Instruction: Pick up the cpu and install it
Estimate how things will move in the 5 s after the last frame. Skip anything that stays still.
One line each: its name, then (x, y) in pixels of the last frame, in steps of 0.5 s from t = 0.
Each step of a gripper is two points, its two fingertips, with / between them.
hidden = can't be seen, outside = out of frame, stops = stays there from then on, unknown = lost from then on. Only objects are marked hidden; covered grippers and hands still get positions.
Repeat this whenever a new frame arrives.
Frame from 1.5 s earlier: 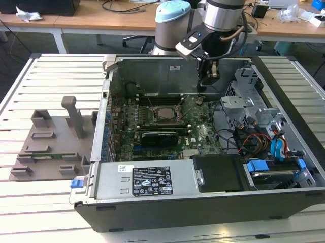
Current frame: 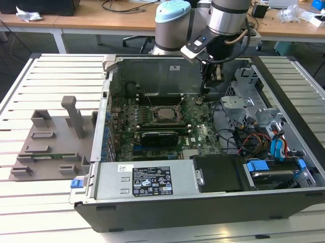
metal CPU socket lever: (188, 111) (188, 111) (188, 111) (188, 111) (186, 110) (184, 109) (181, 108) (181, 108) stops
gripper: (204, 94)/(204, 92) (203, 97)/(203, 96) (200, 100)/(200, 99) (197, 102)/(196, 101) (192, 103)/(192, 101) (188, 103)/(187, 101) (184, 103)/(183, 101) (183, 103)/(182, 102) (181, 103)/(181, 102) (180, 103)/(179, 102) (178, 104)/(178, 102)

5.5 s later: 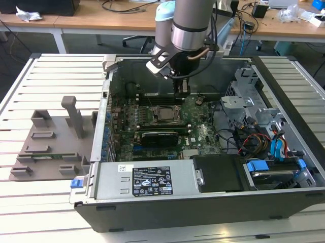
metal CPU socket lever: (177, 108) (176, 109) (175, 109) (175, 109) (174, 110) (174, 110) (174, 110) (173, 112) (171, 113) (171, 115) (170, 117)
gripper: (176, 104)/(176, 102) (173, 105)/(173, 103) (172, 105)/(171, 104) (171, 106)/(171, 104) (171, 106)/(170, 105) (170, 107)/(170, 105) (170, 108)/(169, 106) (169, 109)/(169, 107) (164, 111)/(164, 110) (161, 114)/(161, 112) (159, 115)/(159, 113)

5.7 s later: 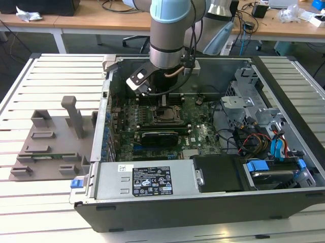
gripper: (160, 115)/(160, 113) (162, 113)/(162, 112) (164, 108)/(164, 106) (165, 102)/(165, 100) (165, 98)/(165, 97) stops

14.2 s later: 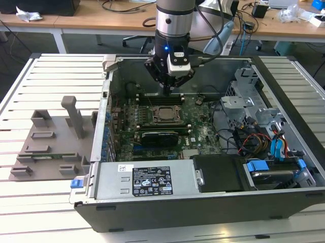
gripper: (168, 96)/(166, 95) (168, 96)/(166, 95) (168, 96)/(166, 95) (168, 95)/(166, 95) (169, 95)/(166, 95) (169, 95)/(166, 95) (169, 95)/(166, 95) (169, 95)/(166, 95) (168, 95)/(165, 95) (157, 95)/(155, 95) (148, 94)/(148, 94)

